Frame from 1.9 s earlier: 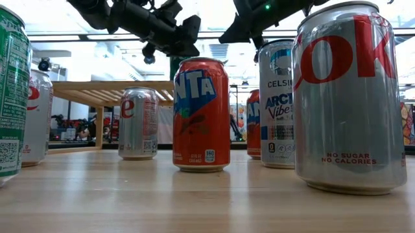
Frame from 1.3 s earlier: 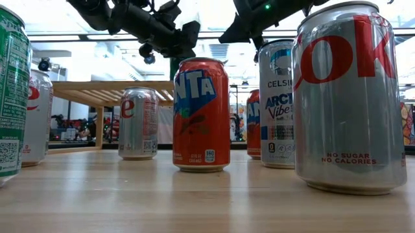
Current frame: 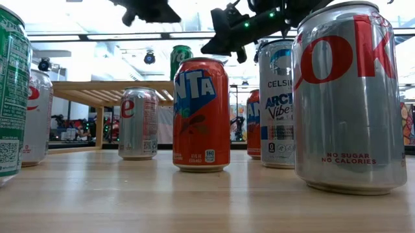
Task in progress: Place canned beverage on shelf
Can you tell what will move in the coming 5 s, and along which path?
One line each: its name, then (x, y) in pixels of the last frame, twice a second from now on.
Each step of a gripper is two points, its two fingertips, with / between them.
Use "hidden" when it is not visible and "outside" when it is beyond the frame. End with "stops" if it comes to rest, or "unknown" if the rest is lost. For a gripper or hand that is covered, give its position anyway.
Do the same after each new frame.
robot's left gripper: (178, 20)/(178, 20) (154, 8)/(154, 8) (132, 9)/(132, 9) (125, 15)/(125, 15) stops
robot's right gripper: (200, 52)/(200, 52) (192, 63)/(192, 63) (195, 63)/(195, 63) (186, 53)/(186, 53) (188, 60)/(188, 60) (191, 62)/(191, 62) (194, 62)/(194, 62) (200, 69)/(200, 69) (197, 63)/(197, 63) (198, 67)/(198, 67) (194, 71)/(194, 71)

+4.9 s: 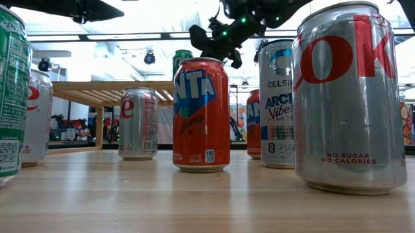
robot's right gripper: (195, 68)/(195, 68) (191, 72)/(191, 72) (190, 73)/(191, 73) (193, 78)/(193, 78) (197, 82)/(197, 82) (199, 77)/(199, 77) (197, 77)/(197, 77) stops

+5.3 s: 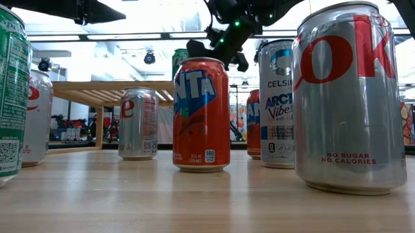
robot's right gripper: (204, 77)/(204, 77) (203, 78)/(203, 78) (199, 76)/(199, 76) (185, 66)/(185, 67) (190, 74)/(190, 74) (199, 81)/(199, 81) (197, 89)/(197, 89) (193, 88)/(193, 88) (192, 89)/(192, 89) (189, 89)/(189, 89) (190, 84)/(190, 84)

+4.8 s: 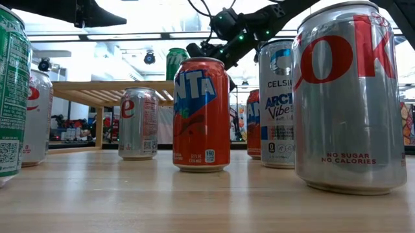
green Sprite can: (177, 67) (177, 67) (176, 67) (172, 67) (172, 68) (172, 68) (170, 68) stops
robot's right gripper: (189, 89)/(189, 89) (184, 78)/(184, 78) (188, 82)/(188, 82) (185, 85)/(185, 85) (184, 88)/(184, 88) (182, 84)/(182, 84) (180, 81)/(180, 81) (176, 78)/(176, 78) (176, 71)/(176, 71) (173, 70)/(173, 70) (170, 69)/(170, 69)

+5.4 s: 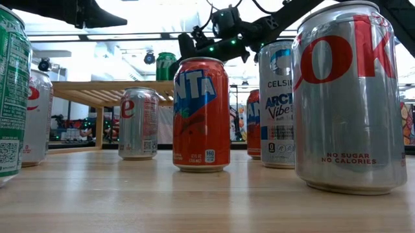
robot's left gripper: (127, 23)/(127, 23) (127, 23)/(127, 23) (138, 4)/(138, 4) (162, 55)/(162, 55) (161, 68)/(161, 68) (163, 74)/(163, 74) (162, 78)/(162, 78) (165, 80)/(165, 80) (164, 83)/(164, 83) (162, 83)/(162, 83) (160, 67)/(160, 67)
robot's right gripper: (170, 68)/(170, 68) (166, 62)/(166, 62) (186, 32)/(186, 32) (221, 5)/(221, 5) (219, 15)/(219, 15) (219, 16)/(219, 16) (219, 16)/(219, 16) (219, 16)/(219, 16) (219, 17)/(219, 17) (220, 19)/(220, 19) (223, 24)/(223, 24)

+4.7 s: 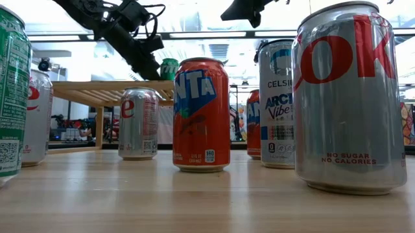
white and blue Celsius can: (283, 104) (283, 104) (283, 104) (283, 104) (283, 104) (283, 104) (283, 104) (283, 104) (269, 64) (242, 11) (206, 13)
robot's left gripper: (160, 83)/(160, 83) (161, 40)/(161, 40) outside outside outside outside outside outside outside outside outside
robot's right gripper: (220, 20)/(220, 20) (226, 24)/(226, 24) (247, 7)/(247, 8) outside (298, 16)/(295, 19) (294, 21)/(273, 42) (303, 52)/(279, 71) (294, 69)/(278, 83) (286, 37)/(277, 53) outside outside/(210, 1)

